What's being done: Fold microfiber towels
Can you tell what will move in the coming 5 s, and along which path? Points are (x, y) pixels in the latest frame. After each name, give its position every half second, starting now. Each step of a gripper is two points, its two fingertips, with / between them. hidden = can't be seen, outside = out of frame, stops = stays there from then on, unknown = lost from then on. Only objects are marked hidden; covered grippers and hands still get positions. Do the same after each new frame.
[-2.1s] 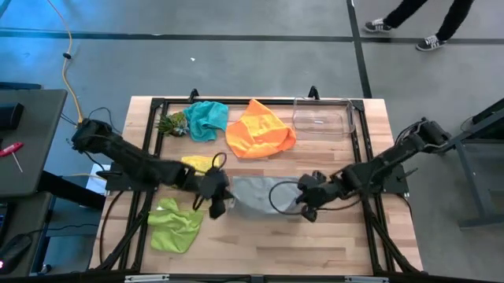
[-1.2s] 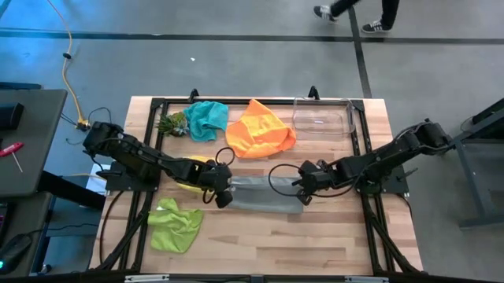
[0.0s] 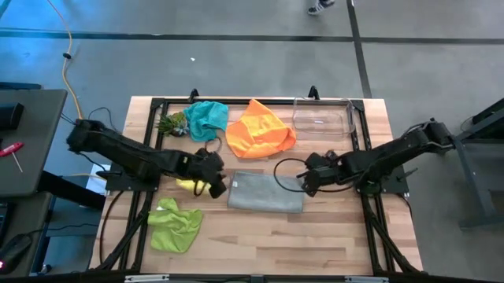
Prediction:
gray microfiber towel: (266, 192) (266, 192) (266, 192) (266, 192) (266, 192) (271, 191) (279, 190) (278, 189) (271, 189) stops
robot's left gripper: (223, 171)/(226, 176) (225, 179)/(228, 184) (230, 178)/(232, 183) (225, 180)/(225, 180) (225, 179)/(225, 179) (224, 179)/(224, 179) (227, 176)/(227, 176) (233, 177)/(233, 177) (230, 166)/(230, 166) stops
robot's right gripper: (305, 179)/(312, 169) (304, 207)/(312, 203) (298, 202)/(308, 202) (293, 201)/(303, 203) (289, 197)/(298, 201) (295, 198)/(298, 198) (314, 191)/(314, 191) (297, 191)/(297, 191) (270, 193)/(270, 193) (266, 194)/(267, 194) (258, 193)/(267, 191)

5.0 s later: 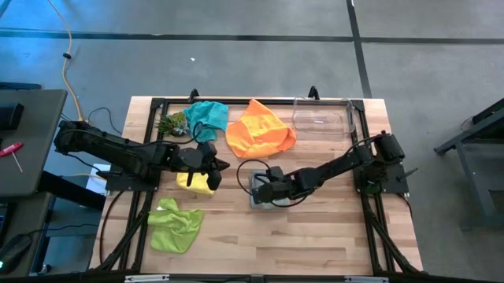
gray microfiber towel: (269, 189) (269, 189) (269, 189) (269, 189) (269, 189) (269, 189) (269, 189) (269, 189) (268, 186) (257, 178) (230, 172)
robot's left gripper: (230, 166)/(230, 166) (230, 166)/(230, 166) (236, 169)/(236, 169) (239, 171)/(239, 171) (237, 175)/(237, 175) (226, 166)/(226, 166) (225, 168)/(225, 168) (225, 168)/(225, 168) (219, 152)/(219, 152) (194, 128)/(194, 128) (181, 118)/(181, 118)
robot's right gripper: (258, 193)/(267, 191) (287, 177)/(296, 171) (296, 182)/(296, 182) (295, 187)/(296, 187) (291, 188)/(298, 187) (283, 184)/(293, 183) (278, 191)/(289, 190) (276, 196)/(286, 195) (280, 189)/(281, 189) (270, 179)/(270, 179) (236, 166)/(236, 166)

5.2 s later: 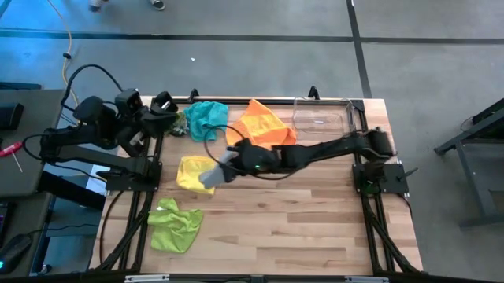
gray microfiber towel: (219, 170) (189, 159) (194, 174) stops
robot's left gripper: (177, 115)/(177, 115) (149, 105)/(149, 105) (149, 105)/(149, 105) (149, 105)/(149, 105) (152, 106)/(152, 106) (155, 107)/(155, 107) (227, 133)/(227, 133) (258, 142)/(261, 150) (259, 138)/(262, 146) (262, 139)/(263, 145) (262, 140)/(262, 142)
robot's right gripper: (220, 165)/(220, 165) (184, 153)/(184, 153) (199, 178)/(199, 178) (206, 179)/(211, 177) (247, 165)/(253, 156) (283, 166)/(290, 158) (285, 158)/(291, 153) (291, 151)/(296, 145) (295, 149)/(300, 144) stops

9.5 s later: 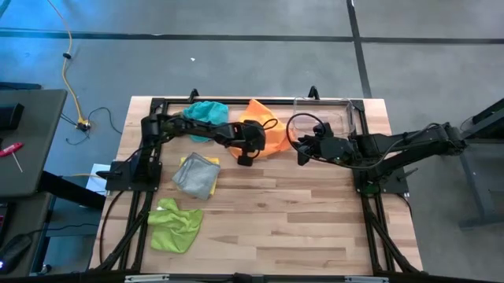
orange microfiber towel: (259, 133) (259, 142) (258, 167) (259, 164) (260, 158) (260, 157) (262, 159) (268, 162) (268, 172) (259, 180) (254, 182)
robot's left gripper: (256, 146)/(256, 146) (262, 181)/(262, 181) (251, 221)/(251, 221) (241, 191)/(241, 191) (237, 166)/(237, 166) (238, 164)/(238, 164) (239, 163)/(239, 163) (239, 165)/(239, 165) (237, 166)/(237, 166) (234, 160)/(234, 160) (236, 161)/(236, 161)
robot's right gripper: (292, 142)/(297, 139) (292, 143)/(297, 140) (289, 166)/(293, 162) (286, 191)/(289, 183) (288, 188)/(293, 179) (292, 197)/(300, 194) (289, 182)/(300, 180) (311, 167)/(321, 161) (339, 174)/(344, 163) (302, 192)/(306, 181) (274, 173)/(282, 174)

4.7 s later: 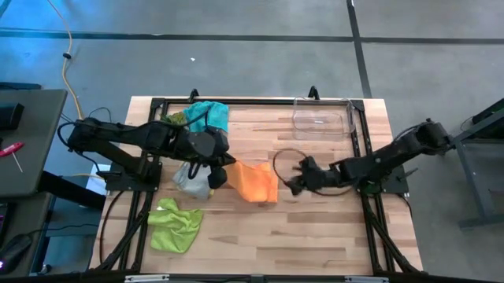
orange microfiber towel: (254, 182) (254, 182) (254, 182) (254, 182) (255, 181) (255, 181) (257, 179) (261, 167) (266, 155) (270, 146) (274, 145)
robot's left gripper: (235, 161)/(235, 161) (237, 161)/(237, 161) (238, 160)/(238, 160) (239, 160)/(239, 160) (239, 160)/(239, 160) (239, 159)/(239, 159) (239, 159)/(239, 159) (239, 158)/(239, 158) (236, 122)/(236, 122) (230, 126)/(230, 126) (225, 117)/(225, 117)
robot's right gripper: (284, 184)/(291, 180) (273, 169)/(283, 169) (271, 174)/(281, 173) (272, 172)/(282, 170) (280, 177)/(291, 174) (283, 181)/(294, 178) (285, 181)/(291, 179) (293, 173)/(293, 173) (305, 151)/(305, 151) (308, 144)/(308, 144) (322, 144)/(322, 144)

